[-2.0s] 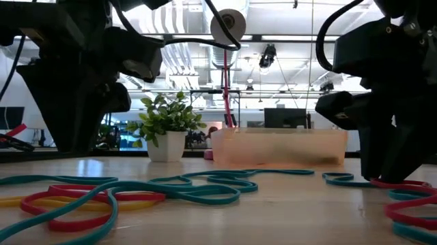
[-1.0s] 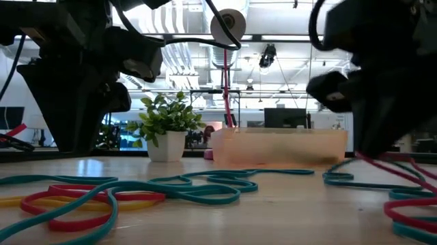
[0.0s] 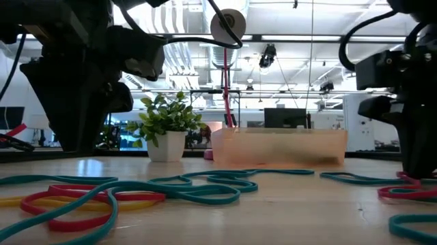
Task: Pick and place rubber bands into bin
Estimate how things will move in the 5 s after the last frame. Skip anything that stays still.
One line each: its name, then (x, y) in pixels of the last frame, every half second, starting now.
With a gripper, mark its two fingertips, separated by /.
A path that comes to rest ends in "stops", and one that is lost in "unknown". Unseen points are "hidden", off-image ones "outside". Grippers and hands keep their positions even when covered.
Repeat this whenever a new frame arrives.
red rubber band: (412, 187) (416, 183) (420, 180) (419, 180) (419, 180) (419, 180) (419, 180) (419, 180) (419, 180) (419, 179) (406, 168)
robot's right gripper: (415, 180)/(415, 180) (411, 172)/(410, 171) (410, 171)/(396, 166) (395, 179)/(385, 174) (402, 181)/(402, 181) (382, 145)/(382, 145) (388, 149)/(387, 149) (399, 166)/(386, 163) (401, 184)/(392, 181) (405, 189)/(405, 189) (389, 152)/(389, 152)

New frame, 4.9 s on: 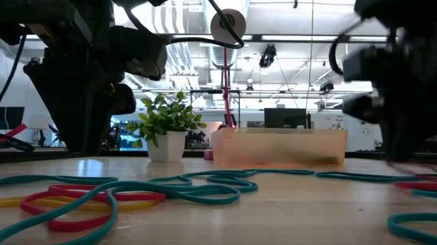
red rubber band: (418, 176) (357, 133) (296, 90) (290, 105) (286, 114) hidden hidden hidden hidden hidden hidden
teal rubber band: (55, 180) (55, 180) (55, 180) (55, 180) (55, 180) (55, 180) (55, 180) (55, 180) (57, 180) (60, 180) (69, 180)
robot's left gripper: (90, 156)/(77, 153) (90, 157)/(77, 153) (89, 158)/(77, 154) (92, 158)/(80, 154) (92, 158)/(80, 154) (109, 157)/(100, 156) (107, 170)/(97, 170) (95, 197)/(81, 202) (99, 217)/(87, 227) (113, 216)/(104, 225) (117, 223)/(117, 223)
robot's right gripper: (393, 163)/(393, 163) (352, 98)/(352, 98) (300, 52)/(300, 52) (285, 67)/(285, 67) (287, 88)/(287, 88) (287, 98)/(289, 97) (291, 87)/(288, 88) (305, 65)/(300, 68) (321, 64)/(316, 66) (324, 71)/(320, 72) (323, 71)/(320, 72)

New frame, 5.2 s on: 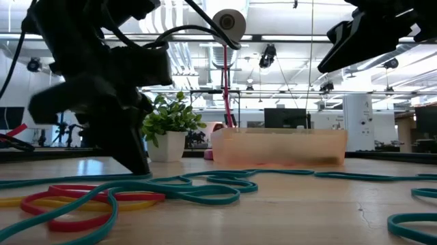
teal rubber band: (73, 180) (103, 169) (141, 151) (211, 106) (231, 82) (239, 109) (247, 121) hidden hidden hidden hidden
robot's left gripper: (134, 204)/(134, 204) (162, 150)/(162, 150) (181, 115)/(181, 115) (215, 56)/(215, 56) (241, 47)/(241, 47) (246, 80)/(246, 80) (251, 89)/(251, 89) (253, 92)/(254, 92) (254, 86)/(259, 89) (205, 114)/(202, 111) (113, 144)/(100, 140)
robot's right gripper: (323, 71)/(320, 72) (323, 71)/(320, 72) (323, 71)/(320, 72) (323, 71)/(320, 72) (323, 72)/(321, 72) (326, 77)/(323, 78) (326, 79)/(324, 79) (326, 79)/(324, 79) (326, 79)/(324, 79) (332, 82)/(329, 83) (339, 79)/(335, 80)

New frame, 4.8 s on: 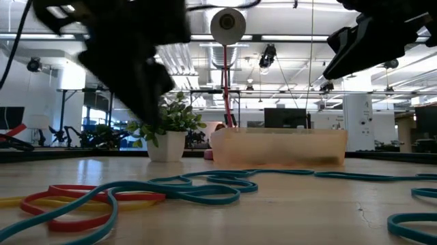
teal rubber band: (377, 177) (377, 177) (379, 177) (381, 177) (376, 176) (372, 176) (369, 176) (363, 170) (322, 139) (300, 131) (299, 145)
robot's left gripper: (154, 130)/(144, 124) (115, 144)/(102, 140) (107, 148)/(94, 145) (104, 161)/(91, 159) (106, 160)/(93, 159) (109, 159)/(97, 158) (112, 159)/(99, 157) stops
robot's right gripper: (329, 77)/(326, 78) (353, 101)/(348, 103) (383, 178)/(361, 175) (406, 191)/(380, 183) (362, 189)/(349, 179) (353, 196)/(343, 191) (351, 207)/(350, 207) (335, 158)/(335, 158) (303, 93)/(303, 93) (289, 64)/(289, 64) (284, 50)/(284, 50)

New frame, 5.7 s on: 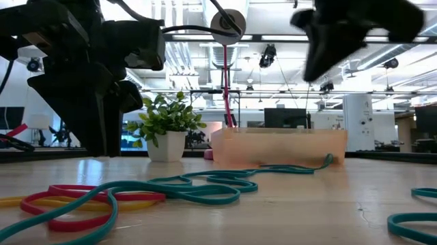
teal rubber band: (298, 164) (298, 164) (298, 164) (296, 164) (297, 164) (298, 164) (293, 163) (285, 132) (283, 123) (283, 120) hidden
robot's left gripper: (114, 157)/(101, 156) (118, 157)/(105, 155) (120, 157)/(109, 155) (120, 157)/(109, 155) (119, 163)/(107, 163) (119, 165)/(108, 164) (119, 165)/(108, 164) (122, 164)/(111, 163) (135, 157)/(125, 153) (138, 155)/(128, 151) (147, 149)/(137, 144)
robot's right gripper: (310, 81)/(309, 81) (349, 136)/(336, 130) (339, 156)/(325, 146) (329, 158)/(317, 149) (336, 165)/(323, 156) (328, 175)/(316, 165) (313, 157)/(313, 157) (290, 98)/(290, 98) (282, 68)/(282, 68) (287, 78)/(287, 78) (294, 112)/(294, 110)

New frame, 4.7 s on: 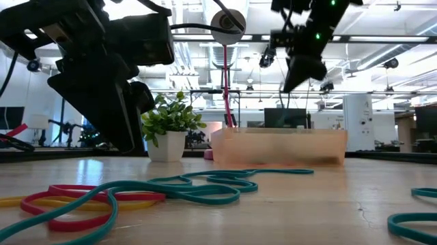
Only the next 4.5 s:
teal rubber band: (231, 176) (231, 176) (231, 176) (231, 176) (231, 176) (232, 176) (232, 176) (232, 175) (242, 142) (240, 126)
robot's left gripper: (139, 154)/(129, 151) (150, 147)/(140, 143) (185, 129)/(178, 127) (202, 148)/(196, 153) (210, 171)/(205, 178) (220, 192)/(218, 201) (210, 221)/(210, 228) (222, 193)/(222, 193) (234, 109)/(234, 109) (238, 77)/(238, 77)
robot's right gripper: (286, 92)/(286, 92) (294, 109)/(293, 107) (307, 56)/(302, 59) outside outside outside outside outside outside outside

